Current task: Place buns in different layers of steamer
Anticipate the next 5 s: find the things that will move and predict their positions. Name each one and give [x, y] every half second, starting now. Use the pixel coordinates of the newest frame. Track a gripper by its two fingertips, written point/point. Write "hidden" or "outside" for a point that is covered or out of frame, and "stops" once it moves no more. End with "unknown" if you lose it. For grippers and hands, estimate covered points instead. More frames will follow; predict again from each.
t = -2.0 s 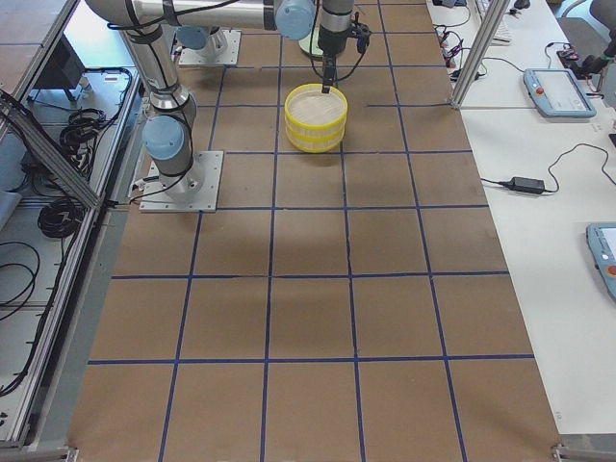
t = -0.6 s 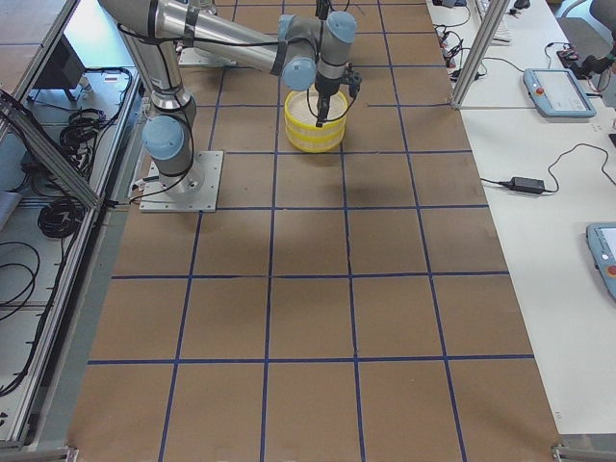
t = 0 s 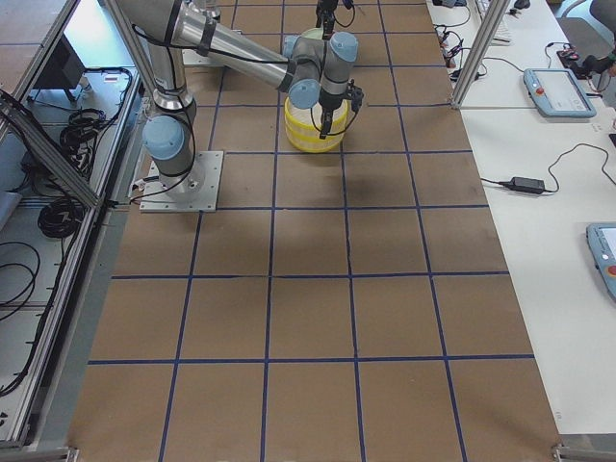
robot's left gripper: [317, 27]/[323, 38] [315, 28]/[322, 40] [315, 29]/[322, 40] [314, 32]/[322, 42] [316, 35]/[320, 42] [321, 34]/[321, 35] [332, 50]/[333, 52] [320, 85]/[321, 86] [312, 94]/[316, 99] [328, 66]/[336, 76] [337, 35]/[341, 46]
robot's right gripper: [323, 121]/[322, 138] [320, 129]/[320, 137] [320, 129]/[319, 131] [319, 120]/[319, 122] [324, 116]/[324, 118] [323, 125]/[323, 127] [320, 133]/[320, 135] [320, 134]/[320, 136] [320, 133]/[320, 135] [320, 133]/[320, 135] [320, 127]/[320, 129]

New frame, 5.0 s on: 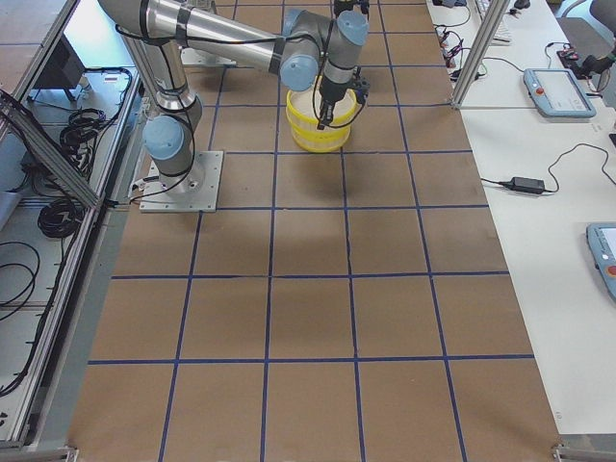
brown bun: hidden hidden hidden hidden hidden [331, 32] [330, 29] [332, 27] [334, 25] [334, 35] [328, 69]
robot's left gripper: [338, 32]/[340, 44] [336, 19]/[335, 30] [329, 25]/[327, 33] [327, 30]/[325, 37] [327, 32]/[327, 33] [328, 27]/[327, 28] [327, 24]/[327, 25] [327, 24]/[327, 25] [328, 23]/[328, 24] [334, 20]/[334, 21] [332, 53]/[333, 54]
robot's right gripper: [320, 126]/[321, 128] [322, 121]/[322, 123] [323, 125]/[323, 127] [321, 127]/[321, 129] [320, 128]/[320, 130] [320, 128]/[320, 130] [320, 126]/[319, 128] [320, 130]/[320, 132] [318, 128]/[317, 134] [324, 117]/[323, 134] [330, 120]/[329, 139]

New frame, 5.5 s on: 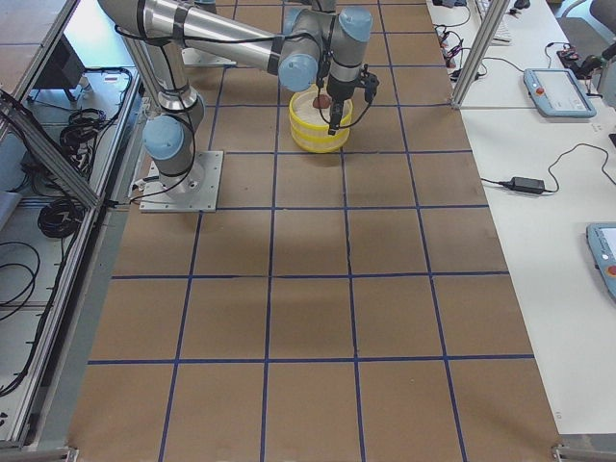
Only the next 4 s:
brown bun: [322, 101] [316, 119] stops
robot's left gripper: [320, 84]/[321, 85] [317, 80]/[323, 87] [324, 44]/[329, 57] outside/[328, 5] outside outside stops
robot's right gripper: [333, 113]/[331, 133] [327, 84]/[326, 104] [325, 77]/[325, 97] [329, 69]/[332, 88] [334, 62]/[335, 81] stops

